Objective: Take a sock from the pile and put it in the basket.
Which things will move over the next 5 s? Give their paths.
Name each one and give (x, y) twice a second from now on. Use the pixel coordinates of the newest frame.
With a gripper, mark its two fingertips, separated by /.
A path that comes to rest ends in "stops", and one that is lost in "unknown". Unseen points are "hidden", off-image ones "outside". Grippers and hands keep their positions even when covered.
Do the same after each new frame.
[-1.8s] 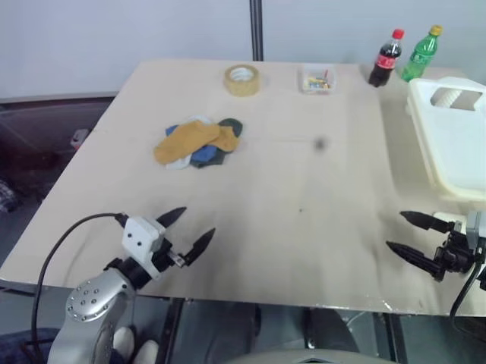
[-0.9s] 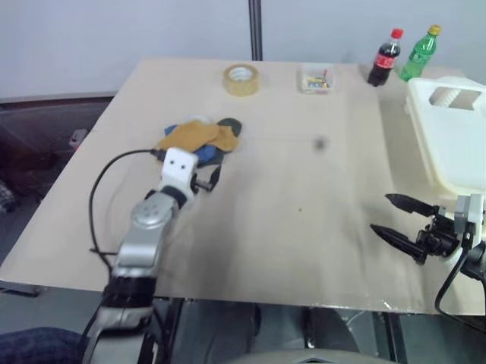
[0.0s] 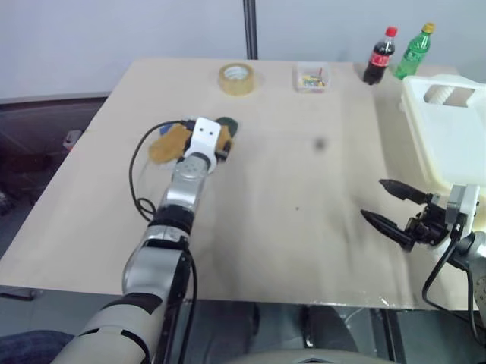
mustard yellow sock: (181, 141) (182, 142) (181, 141) (180, 141) (180, 140) (180, 143) (180, 149) (180, 155) (179, 154) (182, 141) (235, 174)
mustard yellow sock: (206, 136) (202, 135) (201, 135) (201, 135) (201, 135) (201, 138) (202, 146) (204, 155) stops
left gripper: (194, 137)/(222, 143) (202, 139)/(207, 140) (197, 135)/(215, 139) (194, 132)/(213, 136) (195, 131)/(204, 134) (195, 133)/(204, 135) (190, 137)/(208, 141) (185, 142)/(213, 147) (189, 142)/(199, 144) (200, 126)/(205, 128) (260, 177)/(264, 180)
right gripper: (360, 210)/(379, 180) (360, 210)/(379, 181) (358, 214)/(377, 184) (358, 216)/(377, 186) (358, 217)/(376, 187) (357, 217)/(375, 188) (356, 217)/(375, 189) stops

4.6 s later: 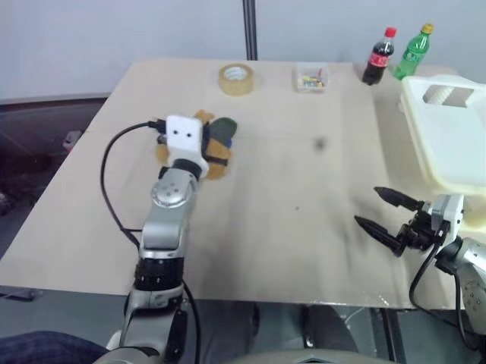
mustard yellow sock: (183, 137) (248, 183) (279, 187) (311, 190) (311, 191) (314, 191) (309, 215) (308, 231) stops
left gripper: (202, 122)/(207, 124) (274, 191)/(279, 194) (303, 184)/(314, 189) (333, 177)/(350, 184) (305, 176)/(319, 184) (279, 183)/(282, 186) (273, 215)/(276, 217) (266, 227)/(271, 232) (244, 214)/(262, 229) (212, 172)/(233, 182) (224, 171)/(237, 178)
right gripper: (354, 216)/(373, 188) (352, 218)/(372, 190) (359, 211)/(382, 185) (365, 205)/(391, 180) (351, 199)/(367, 185) (338, 196)/(343, 193) (336, 217)/(340, 213) (338, 232)/(347, 221) (344, 225)/(363, 198) (337, 211)/(354, 177) (335, 209)/(352, 176)

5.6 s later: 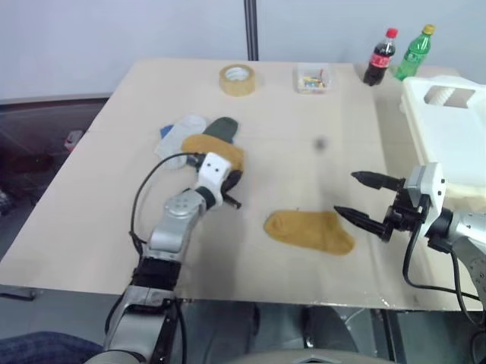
mustard yellow sock: (214, 152) (279, 154) (296, 155) (296, 155) (294, 154) (294, 157) (299, 173) (306, 209) (311, 222) (313, 222) (318, 225)
left gripper: (238, 171)/(242, 173) (303, 168)/(307, 171) (302, 156)/(309, 161) (273, 142)/(286, 150) (266, 143)/(277, 151) (269, 152)/(272, 155) (268, 171)/(271, 173) (269, 211)/(272, 214) (276, 225)/(279, 228) (286, 225)/(290, 228) (288, 227)/(291, 230)
right gripper: (333, 206)/(351, 174) (339, 203)/(358, 170) (337, 184)/(359, 159) (323, 165)/(349, 151) (310, 168)/(330, 160) (321, 168)/(325, 165) (333, 180)/(336, 177) (345, 212)/(348, 209) (349, 226)/(352, 223) (349, 222)/(352, 219) (356, 220)/(359, 217)

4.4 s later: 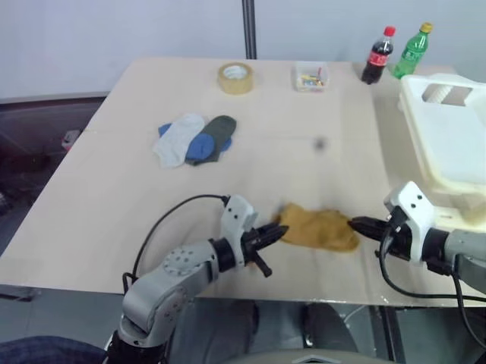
mustard yellow sock: (312, 230) (313, 230) (313, 230) (313, 230) (313, 230) (313, 230) (313, 231) (317, 231) (323, 231) (328, 231) (336, 231)
mustard yellow sock: (312, 221) (318, 226) (318, 220) (318, 223) (319, 225) (319, 227) (318, 228) (320, 228) (325, 227) (330, 227) (337, 227)
left gripper: (286, 224)/(289, 227) (288, 228)/(292, 231) (287, 221)/(291, 224) (286, 224)/(294, 230) (286, 226)/(298, 237) (279, 225)/(302, 241) (273, 225)/(290, 231) (296, 224)/(302, 221) (313, 217)/(317, 214) (329, 212)/(333, 209) (335, 211)/(339, 208)
right gripper: (347, 222)/(350, 219) (356, 221)/(359, 218) (355, 216)/(358, 213) (342, 223)/(350, 213) (329, 229)/(341, 213) (321, 234)/(336, 214) (320, 234)/(335, 214) (319, 234)/(334, 215) (319, 233)/(333, 214) (319, 232)/(333, 212) (325, 228)/(344, 209)

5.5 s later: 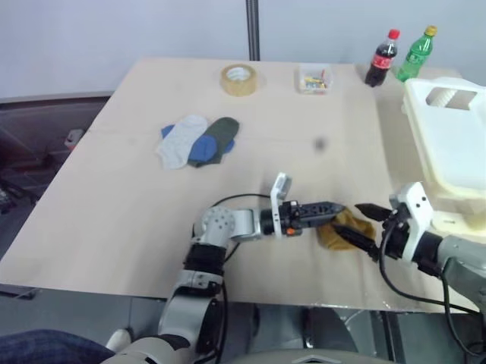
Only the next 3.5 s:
mustard yellow sock: (343, 231) (344, 231) (339, 230) (348, 214) (407, 164) (472, 146) (475, 155) (476, 157)
mustard yellow sock: (345, 227) (346, 228) (340, 227) (348, 211) (407, 161) (473, 143) (476, 152) (477, 155)
left gripper: (341, 210)/(345, 207) (336, 212)/(342, 213) (321, 217)/(334, 229) (305, 202)/(322, 229) (309, 168)/(329, 201) (321, 156)/(343, 190) (325, 154)/(346, 189) (292, 170)/(312, 199)
right gripper: (331, 224)/(355, 206) (340, 231)/(362, 219) (338, 231)/(348, 226) (349, 215)/(354, 212) (408, 165)/(412, 162) (478, 148)/(481, 145) (476, 149)/(482, 146) (370, 179)/(389, 155)

